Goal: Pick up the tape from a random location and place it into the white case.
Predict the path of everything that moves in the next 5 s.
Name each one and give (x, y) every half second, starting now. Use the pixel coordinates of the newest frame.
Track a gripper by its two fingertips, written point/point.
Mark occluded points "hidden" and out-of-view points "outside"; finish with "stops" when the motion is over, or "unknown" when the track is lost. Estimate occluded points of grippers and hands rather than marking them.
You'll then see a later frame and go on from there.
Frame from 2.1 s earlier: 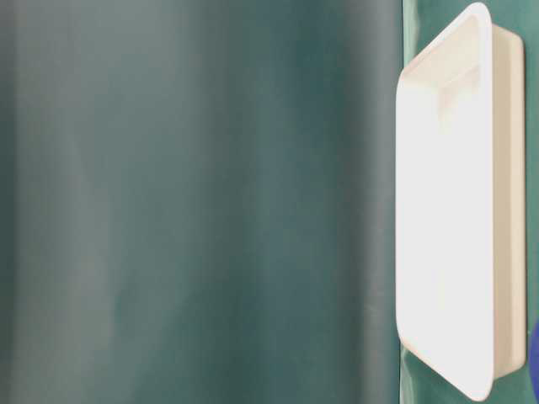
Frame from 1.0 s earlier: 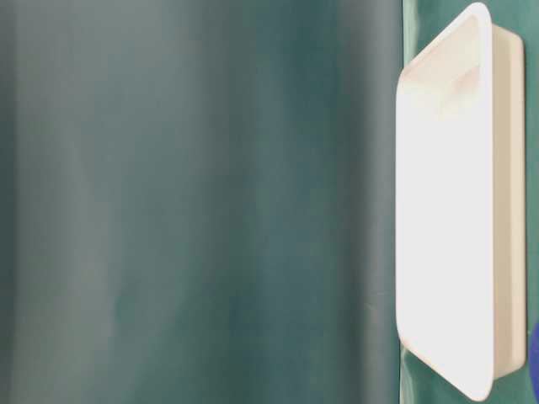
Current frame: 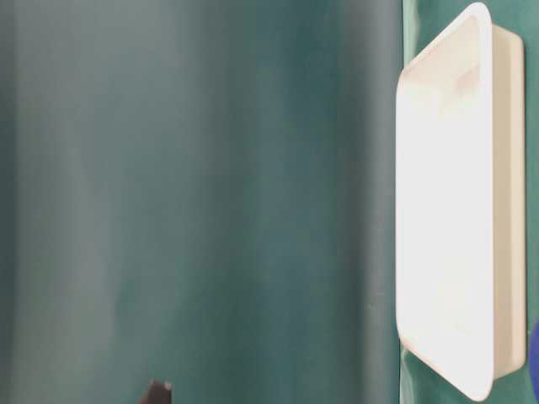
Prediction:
left gripper: (168, 402)/(163, 383) (220, 399)/(214, 371) (272, 393)/(265, 359) (300, 400)/(291, 369) (324, 402)/(311, 374) (340, 401)/(324, 372) (396, 401)/(383, 372) (477, 402)/(471, 372) (537, 402)/(537, 369) (537, 392)/(537, 367) (537, 394)/(537, 382)

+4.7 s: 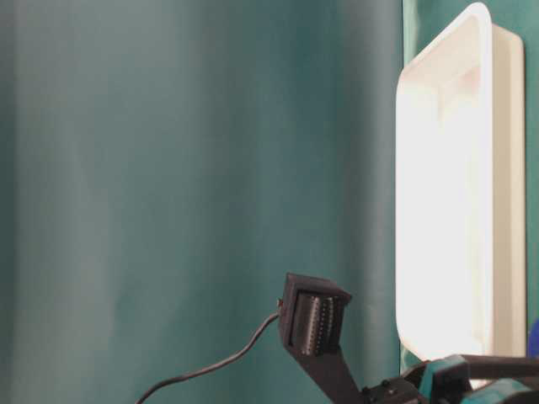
blue tape roll: (537, 363) (537, 380) (453, 386) (282, 394) (201, 400) (201, 400) (201, 400) (219, 391) (243, 380) (252, 325) (260, 245)
left gripper: (537, 386)/(537, 370) (537, 399)/(537, 388) (465, 402)/(459, 398) (296, 402)/(290, 402) (215, 402)/(211, 402) (215, 402)/(211, 402) (215, 402)/(211, 402) (233, 398)/(228, 396) (257, 382)/(252, 378) (266, 318)/(260, 316) (275, 235)/(270, 233)

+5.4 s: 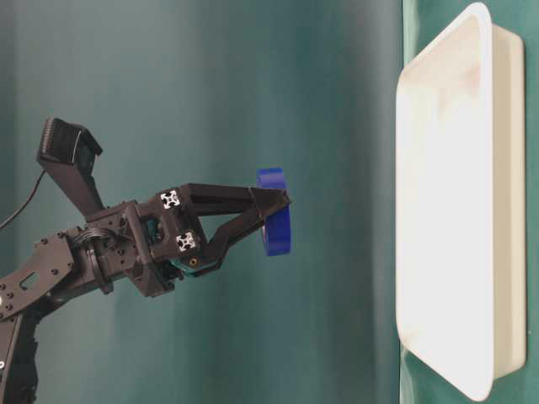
blue tape roll: (275, 211) (275, 213) (302, 220) (371, 233) (422, 228) (438, 223) (450, 221) (461, 221) stops
left gripper: (291, 199)/(286, 197) (292, 201)/(287, 199) (320, 208)/(314, 206) (394, 222)/(387, 219) (448, 217)/(441, 213) (466, 213)/(458, 208) (469, 209)/(456, 204) (422, 206)/(409, 201) (341, 205)/(332, 201) (285, 211)/(279, 206) (298, 247)/(284, 234)

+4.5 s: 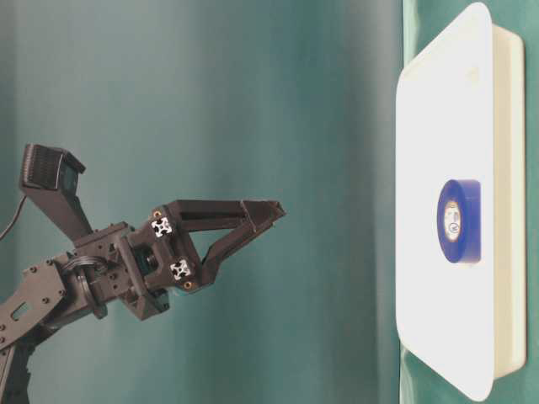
left gripper: (285, 211)/(279, 206) (298, 247)/(284, 234) outside outside outside outside outside outside outside outside outside
right gripper: outside outside outside outside outside outside outside (240, 0)/(226, 30) (240, 132)/(225, 170) (240, 216)/(225, 236) (278, 219)/(258, 239)

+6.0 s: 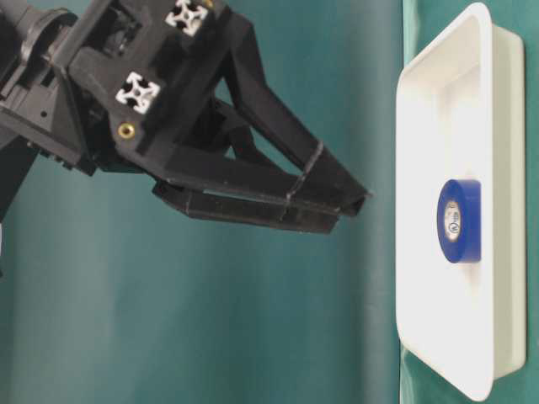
red tape roll: hidden hidden hidden hidden hidden hidden hidden hidden hidden (409, 218) (283, 208)
right gripper: (365, 201)/(335, 224) (365, 200)/(335, 223) (374, 201)/(342, 224) (503, 202)/(446, 221) (537, 193)/(526, 210) (537, 190)/(537, 210) (537, 191)/(537, 207) (537, 191)/(537, 203) (525, 192)/(519, 204) (442, 215)/(416, 222) (299, 204)/(283, 213)

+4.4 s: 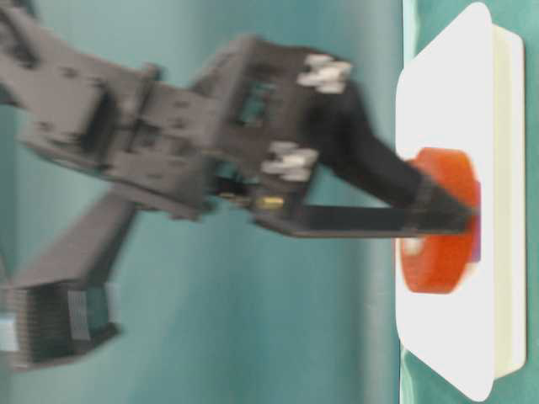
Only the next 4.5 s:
red tape roll: (438, 221) (296, 209) (239, 207) (239, 206) (239, 207) (239, 208) (241, 196) (248, 181) (260, 146) (260, 105)
right gripper: (475, 217)/(446, 224) (313, 205)/(297, 213) (252, 202)/(239, 211) (252, 201)/(239, 210) (252, 203)/(239, 211) (252, 207)/(240, 214) (251, 203)/(242, 206) (258, 191)/(251, 193) (270, 154)/(263, 157) (270, 111)/(263, 116)

